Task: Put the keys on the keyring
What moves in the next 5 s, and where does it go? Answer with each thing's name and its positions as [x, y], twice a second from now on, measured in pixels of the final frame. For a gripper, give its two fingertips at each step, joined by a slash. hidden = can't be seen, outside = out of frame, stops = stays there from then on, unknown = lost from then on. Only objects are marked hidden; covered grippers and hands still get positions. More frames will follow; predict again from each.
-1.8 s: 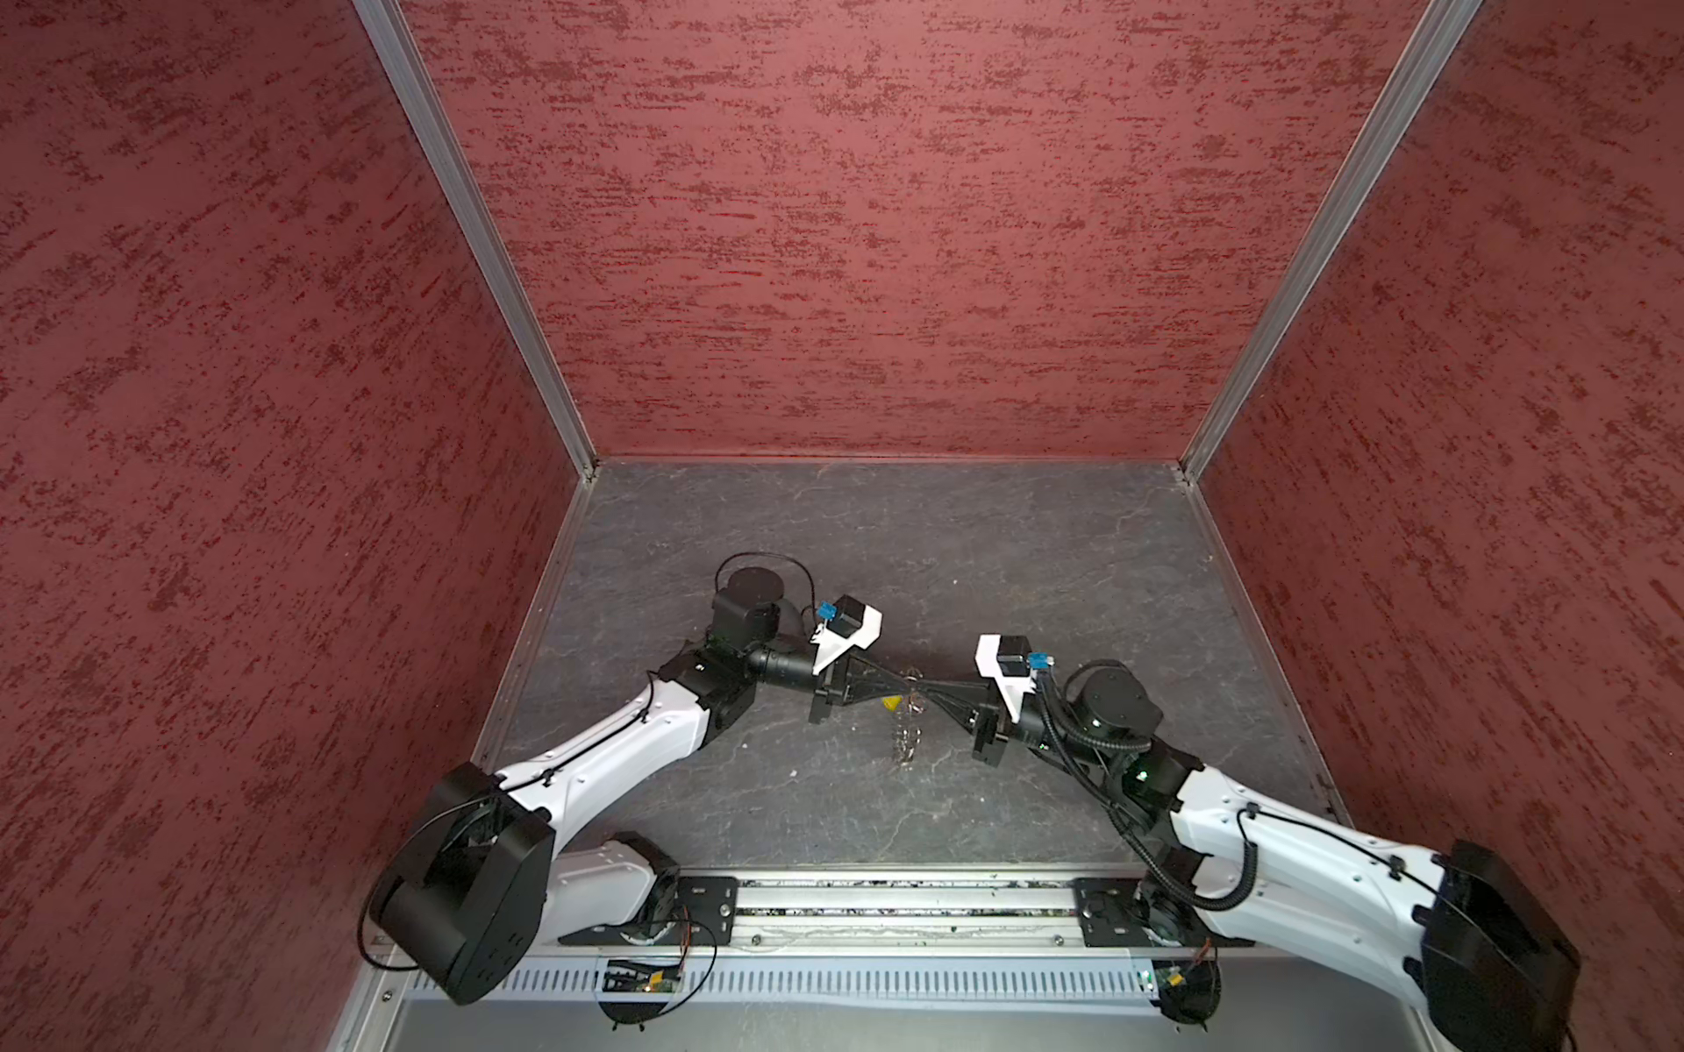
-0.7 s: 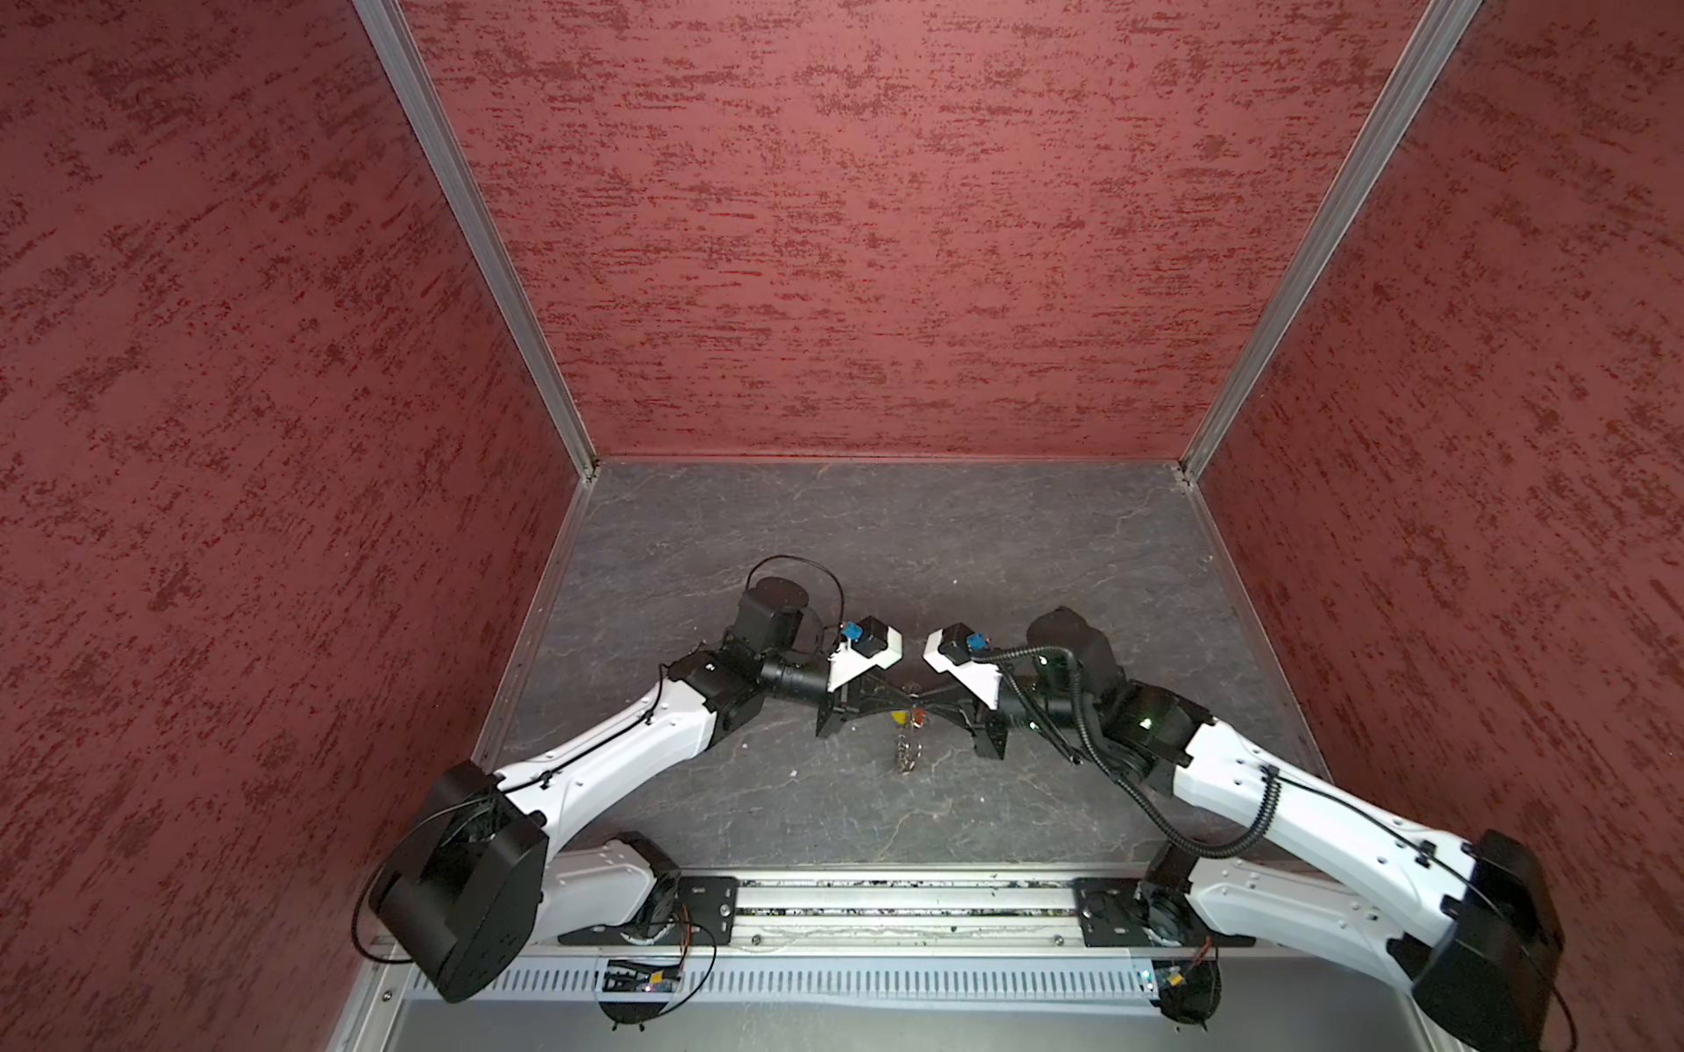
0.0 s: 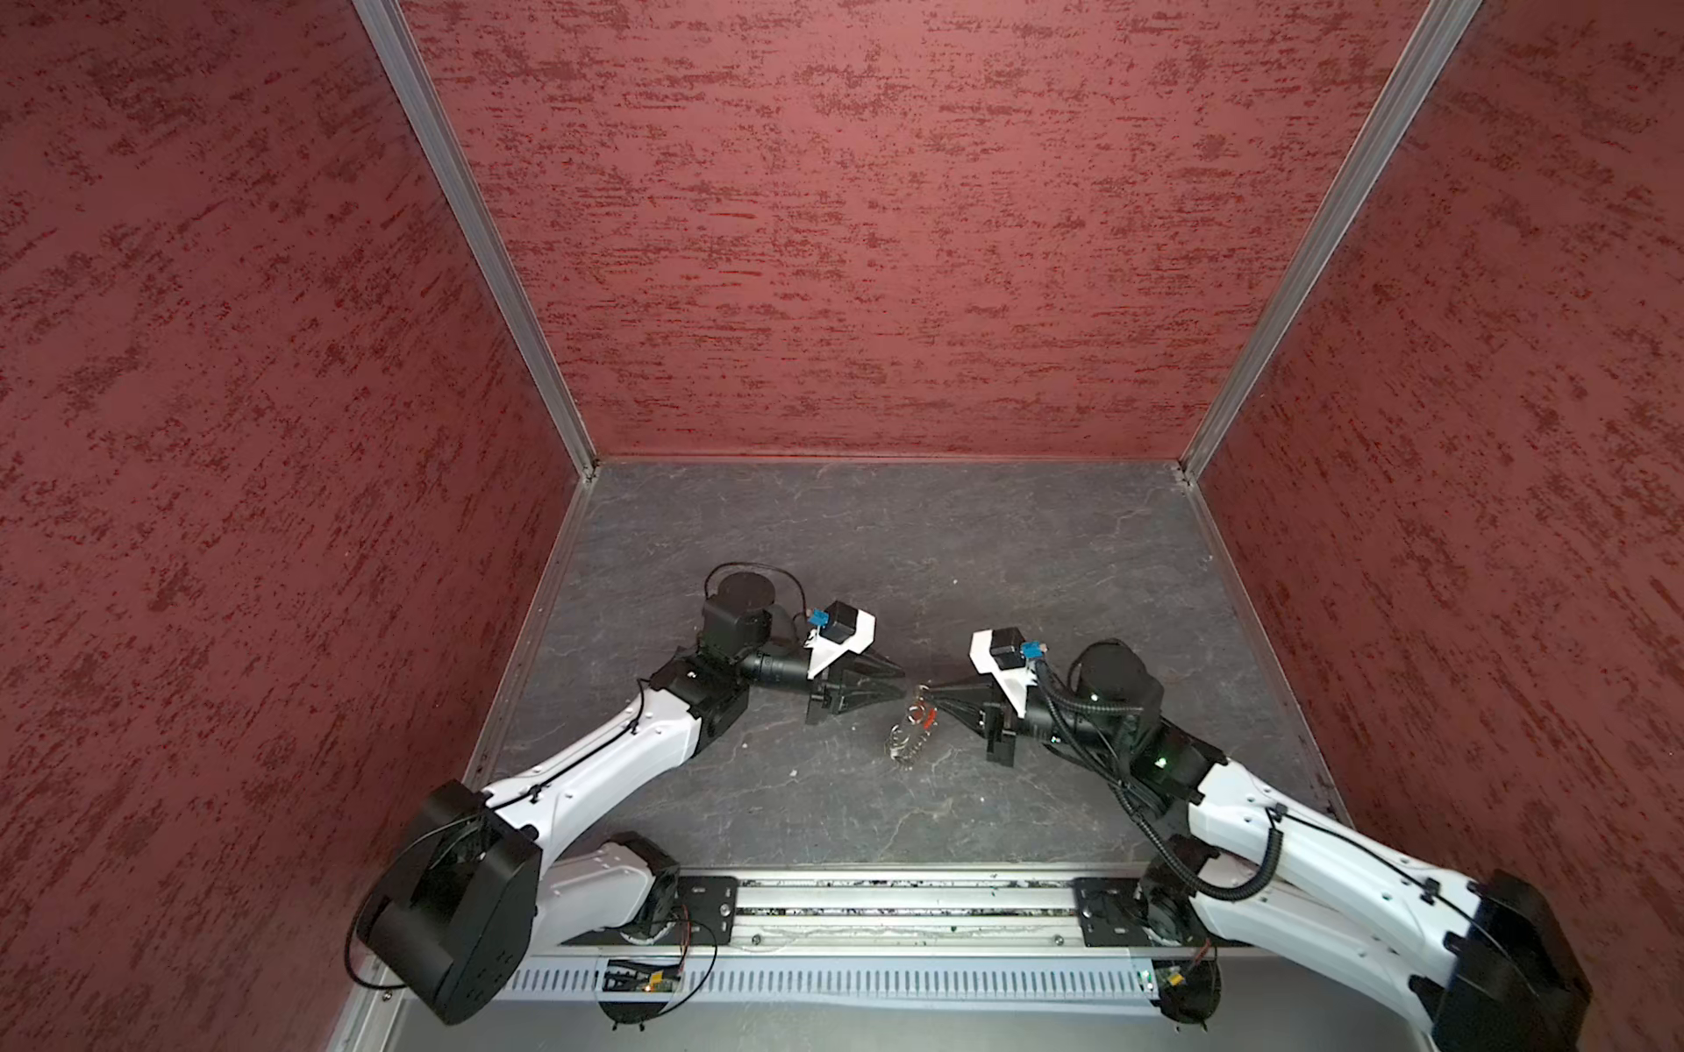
large metal keyring: [913, 723] [911, 725] [912, 721] [909, 717] [879, 677] [784, 631] [681, 618] [649, 625] [648, 632] [648, 640] [723, 638]
yellow key: [910, 710] [909, 707] [910, 705] [905, 703] [870, 669] [765, 627] [656, 624] [622, 637] [622, 643] [623, 648] hidden
red key: [929, 715] [918, 710] [918, 706] [920, 705] hidden hidden [624, 618] [624, 621] [624, 627] [624, 632] hidden
robot's left gripper: [905, 675]/[904, 693] [907, 683]/[905, 702] [911, 688]/[910, 697] [911, 689]/[911, 690] [894, 650]/[894, 651] [774, 592]/[775, 593] [646, 579]/[647, 579] [621, 599]/[622, 599] [611, 606]/[612, 606] [611, 606]/[612, 606] [719, 591]/[720, 591]
robot's right gripper: [924, 694]/[924, 693] [920, 690]/[921, 690] [916, 690]/[916, 689] [915, 689]/[916, 687] [952, 636]/[973, 615] [888, 607]/[919, 592] [758, 632]/[807, 606] [715, 644]/[767, 617] [715, 651]/[764, 621] [731, 662]/[779, 631] [856, 720]/[909, 695]

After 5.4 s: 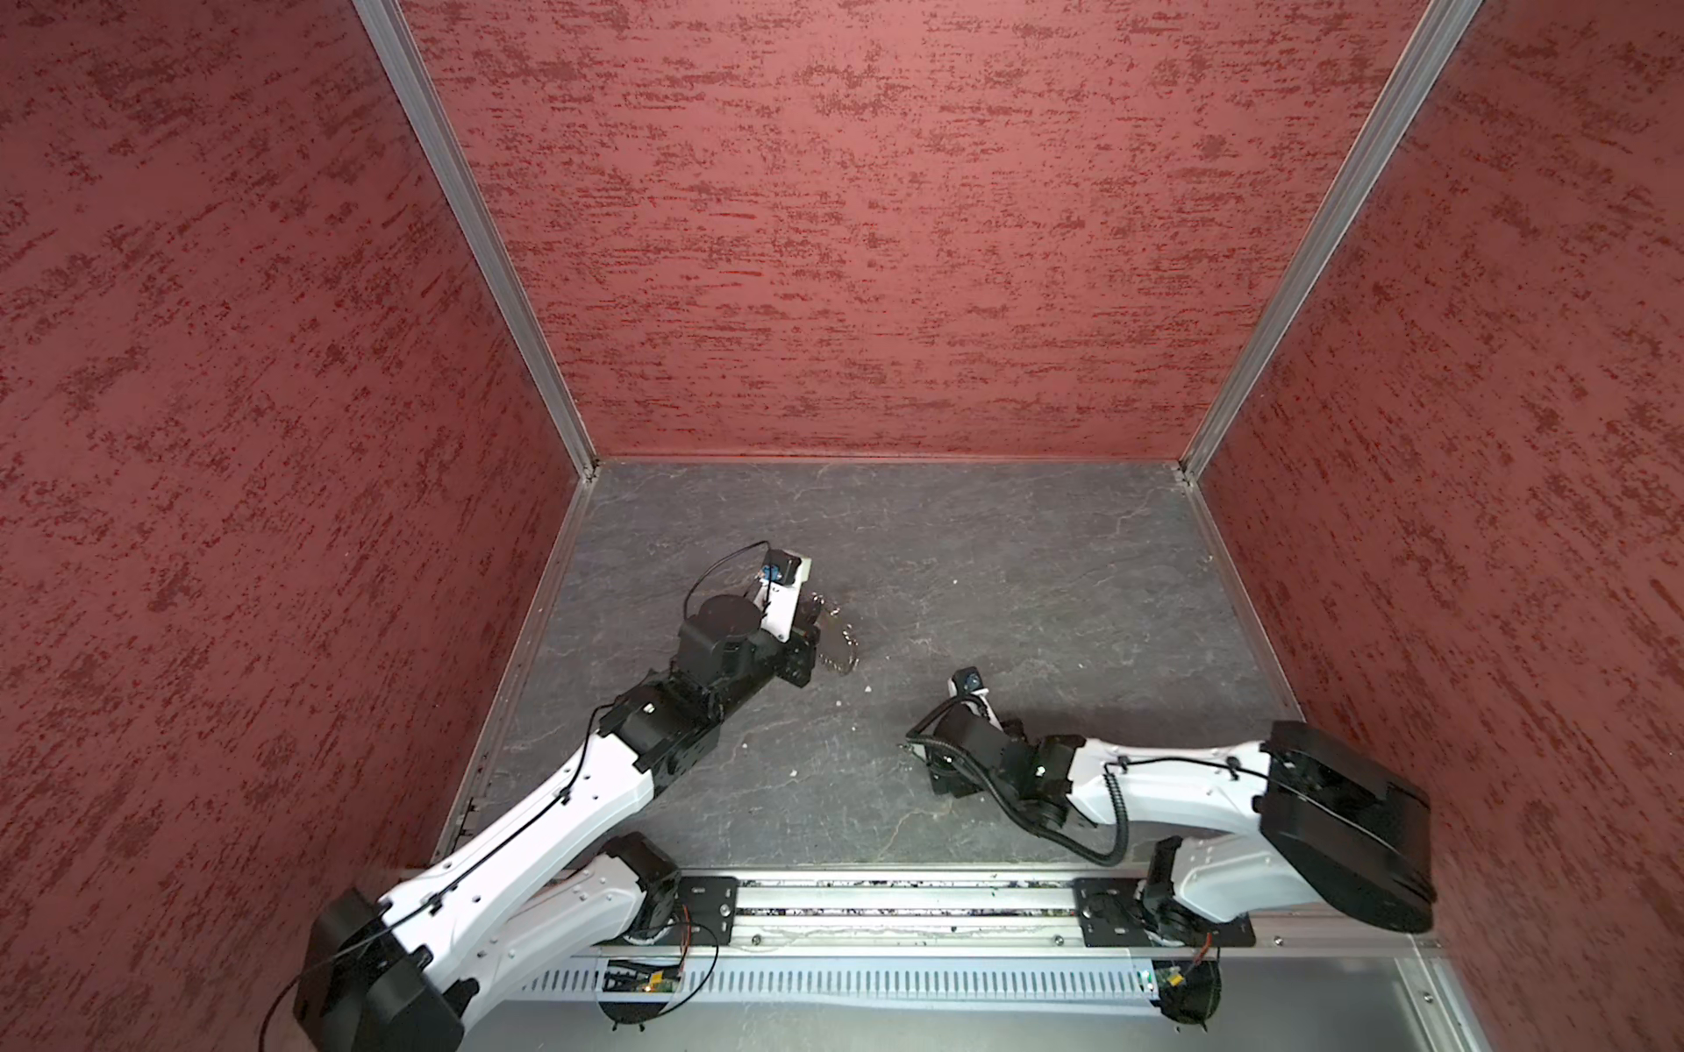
large metal keyring: [829, 634] [871, 650] [846, 669] [832, 662] [834, 661] [832, 663] [832, 665] [871, 710] [889, 740] [892, 749] [896, 759]
yellow key: hidden [860, 650] [836, 659] [821, 655] hidden [818, 660] [821, 657] [871, 721] [876, 727] [884, 737] [891, 748]
robot's left gripper: [818, 605]/[818, 605] [864, 630]/[864, 630] [836, 635]/[836, 636] [825, 635]/[826, 635] [824, 634]/[824, 634] [824, 634]/[824, 634] [828, 637]/[828, 637] [873, 686]/[873, 686] [889, 733]/[889, 734] [893, 748]/[893, 749] [896, 750]/[896, 751]
robot's right gripper: [930, 751]/[988, 735] [920, 745]/[959, 715] [899, 750]/[924, 723] [905, 755]/[915, 743] [909, 753]/[913, 748] [906, 748]/[909, 744] [909, 733]/[910, 733] [928, 689]/[929, 689] [935, 703]/[936, 702] [923, 746]/[923, 745] [917, 752]/[917, 752]

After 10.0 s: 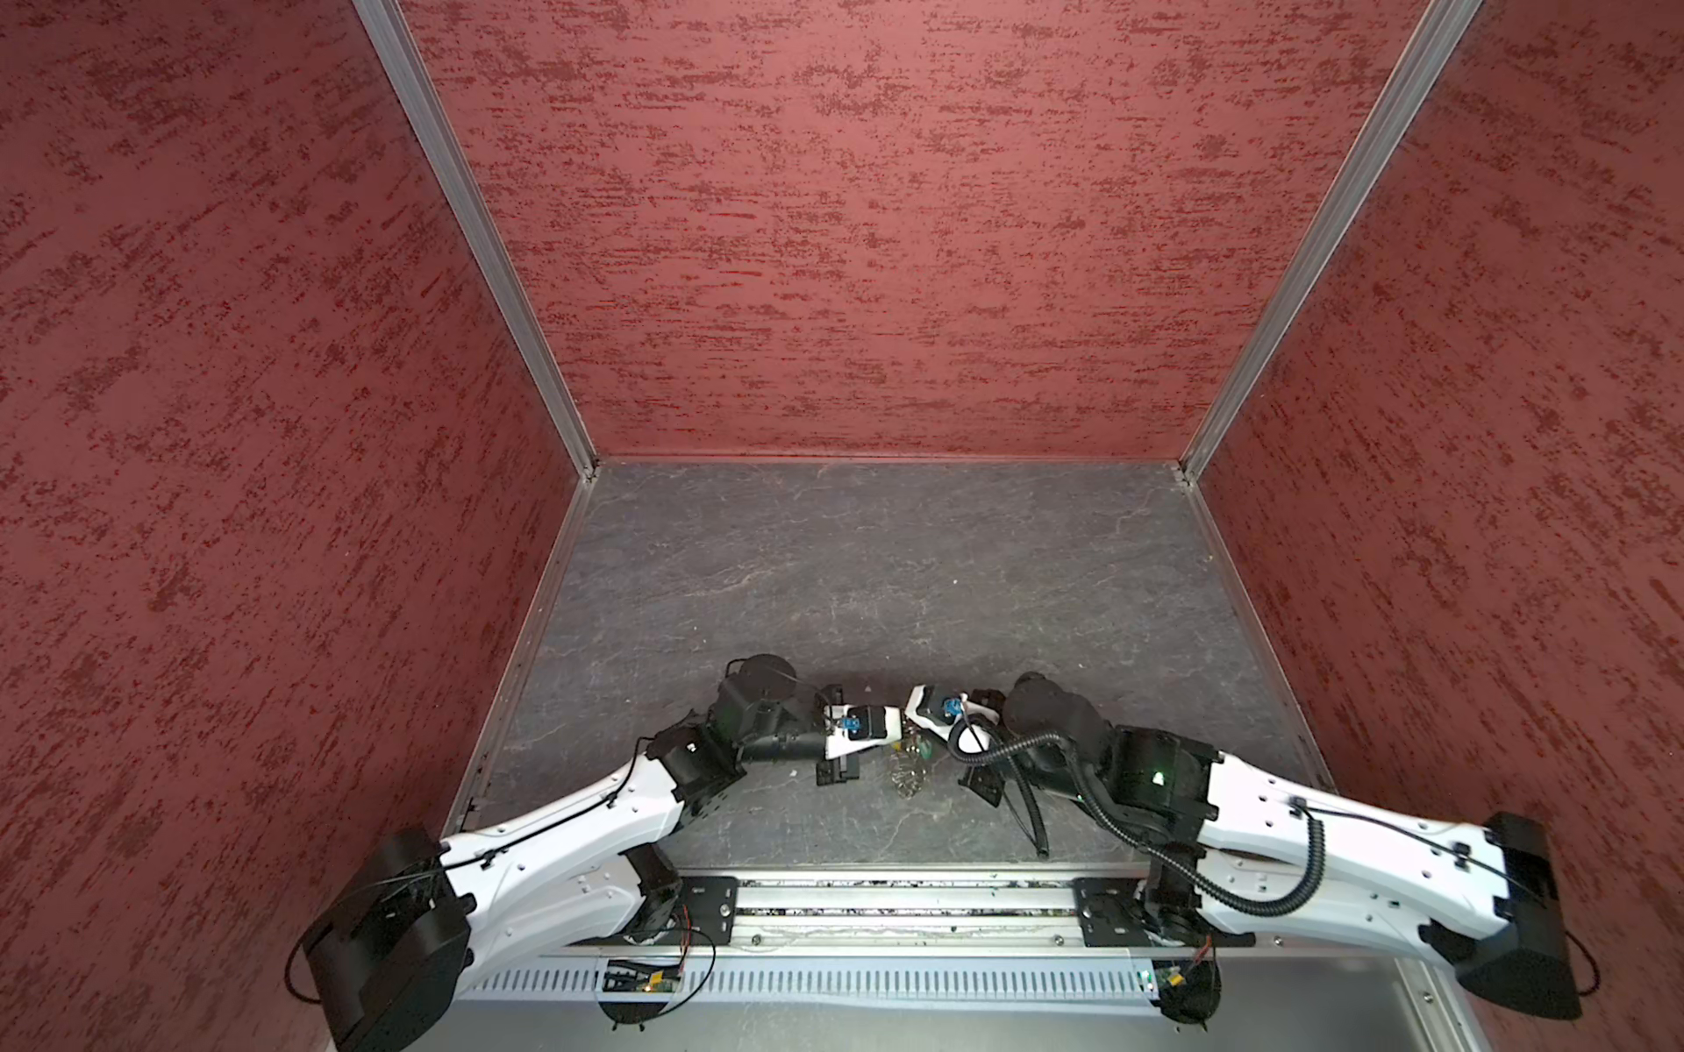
green key: [924, 750] [926, 757] [926, 757] [929, 757] [925, 730] [919, 714] [914, 734] [930, 739] [916, 751] stops
robot's right gripper: [919, 731]/[919, 731] [920, 735]/[920, 735] [922, 735]/[922, 735] [923, 733]/[923, 733] [927, 707]/[927, 706] [934, 689]/[934, 689] [916, 731]/[916, 730] [934, 730]/[934, 729] [917, 746]/[917, 746] stops

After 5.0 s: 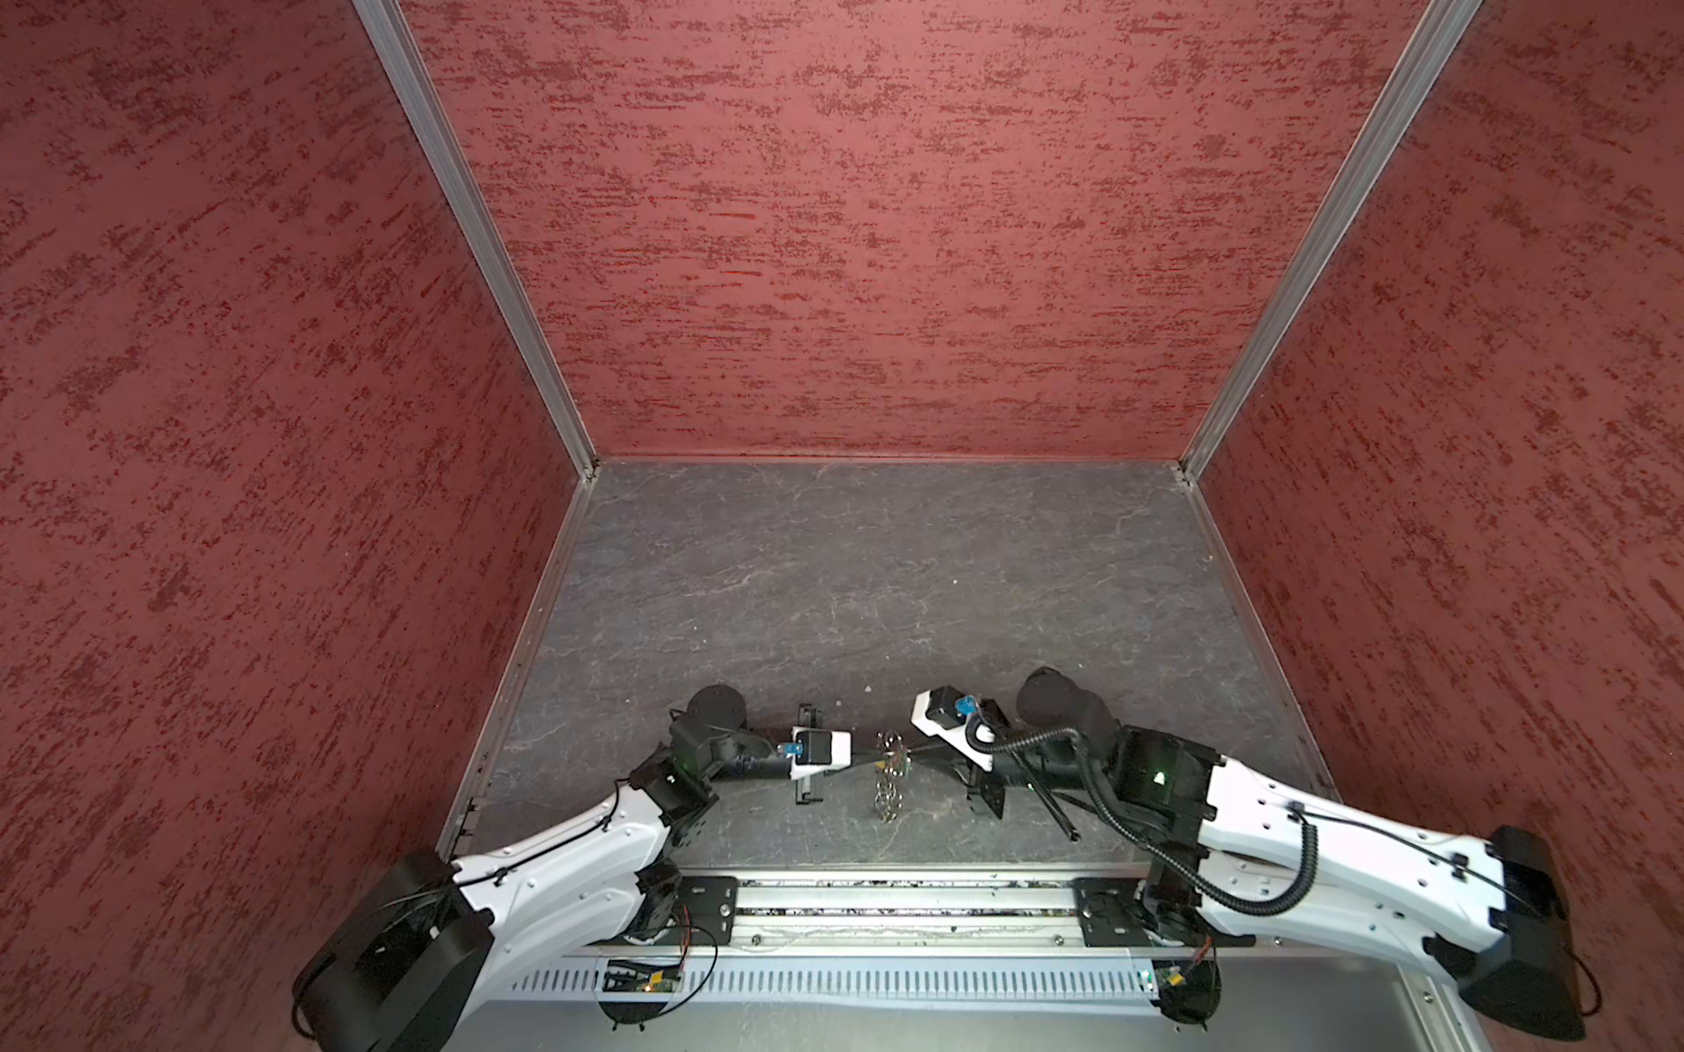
large metal keyring: [892, 773] [892, 760] [895, 757] [894, 750] [893, 745] [892, 736] [892, 723] [900, 702] [902, 731] [905, 755] [904, 762]
yellow key: [881, 765] [887, 752] [889, 745] [889, 737] [888, 732] [886, 724] [884, 712] hidden [897, 721] [900, 744] [899, 751]
red key: [897, 757] [897, 747] [900, 744] [899, 737] [898, 732] [897, 729] hidden hidden [908, 718] [908, 742] [907, 749]
green key: [905, 757] [905, 747] [905, 741] [905, 734] [903, 729] [902, 726] hidden hidden [910, 715] [910, 736] [910, 744]
robot's left gripper: [888, 754]/[888, 755] [890, 740]/[890, 740] [893, 739]/[893, 739] [894, 735]/[894, 735] [894, 729]/[894, 730] [893, 711]/[893, 711] [899, 695]/[899, 695] [904, 679]/[904, 680] [904, 710]/[904, 710] [904, 735]/[904, 736] [903, 741]/[903, 742]
robot's right gripper: [910, 755]/[910, 754] [911, 743]/[912, 743] [911, 737]/[911, 736] [912, 726]/[912, 726] [909, 724]/[909, 724] [907, 713]/[908, 713] [906, 705]/[906, 704] [913, 703]/[924, 684] [938, 688]/[950, 671] [920, 727]/[923, 717] [917, 742]/[918, 735]

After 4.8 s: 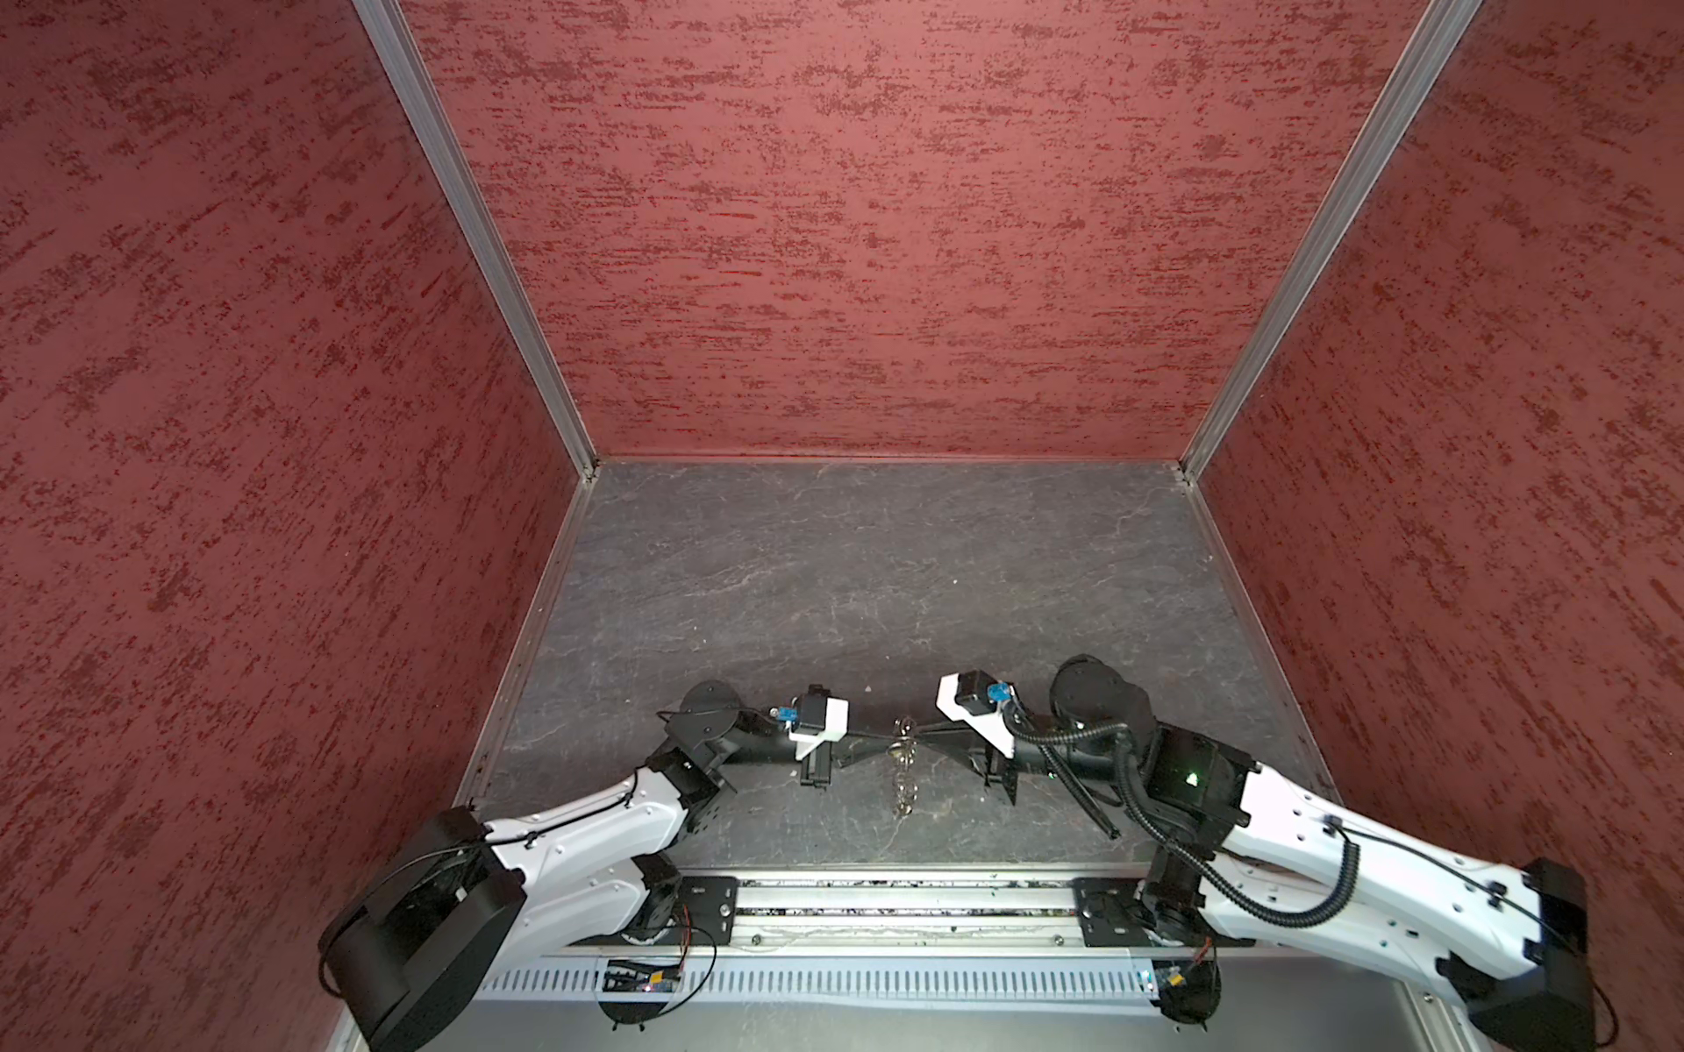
large metal keyring: [905, 763] [903, 761] [902, 765] [900, 763] [907, 759] [909, 757] [910, 756] [909, 743] [908, 726] stops
yellow key: [900, 752] [897, 749] [889, 752] [895, 752] [898, 748] [895, 747] [896, 745] [897, 733] [897, 718] hidden hidden
red key: [908, 750] [906, 748] [905, 750] [905, 750] [913, 744] [914, 743] [915, 742] [915, 731] [913, 715] stops
robot's left gripper: [903, 740]/[903, 741] [901, 734]/[901, 735] [901, 738]/[901, 738] [901, 742]/[901, 743] [903, 730]/[903, 744] [898, 707]/[902, 732] [906, 725]/[906, 735] [910, 727]/[910, 727] [911, 705]/[911, 705] stops
robot's right gripper: [915, 742]/[917, 733] [916, 747]/[917, 740] [914, 746]/[916, 736] [908, 746]/[908, 745] [913, 744]/[913, 743] [917, 735]/[917, 735] [919, 732]/[919, 732] [919, 728]/[922, 717] [928, 715]/[933, 702] [919, 716]/[924, 703] [919, 720]/[921, 715]

